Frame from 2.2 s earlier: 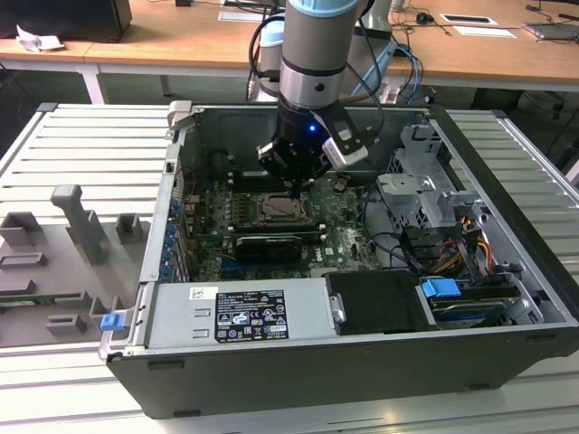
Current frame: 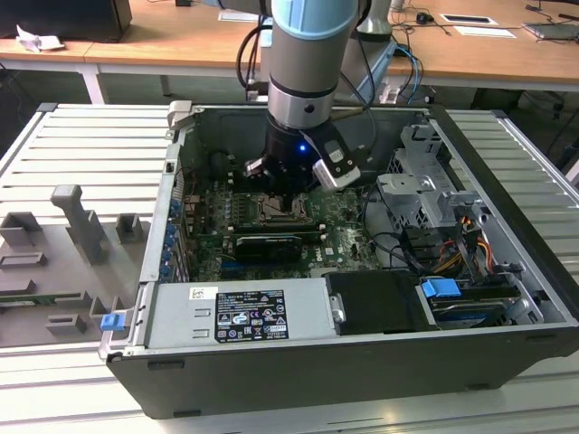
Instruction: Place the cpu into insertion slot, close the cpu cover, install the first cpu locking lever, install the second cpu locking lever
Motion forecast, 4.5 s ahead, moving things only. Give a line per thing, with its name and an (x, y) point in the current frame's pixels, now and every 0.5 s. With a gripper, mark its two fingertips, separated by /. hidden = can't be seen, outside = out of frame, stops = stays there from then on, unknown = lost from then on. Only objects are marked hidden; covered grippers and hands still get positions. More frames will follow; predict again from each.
gripper: (286, 212)/(285, 212) (275, 215)/(274, 215) (272, 220)/(271, 221) (266, 223)/(266, 223) (262, 223)/(262, 223) (261, 226)/(260, 226) (259, 225)/(259, 225) (258, 225)/(258, 225) (258, 224)/(258, 224) (258, 219)/(258, 219)

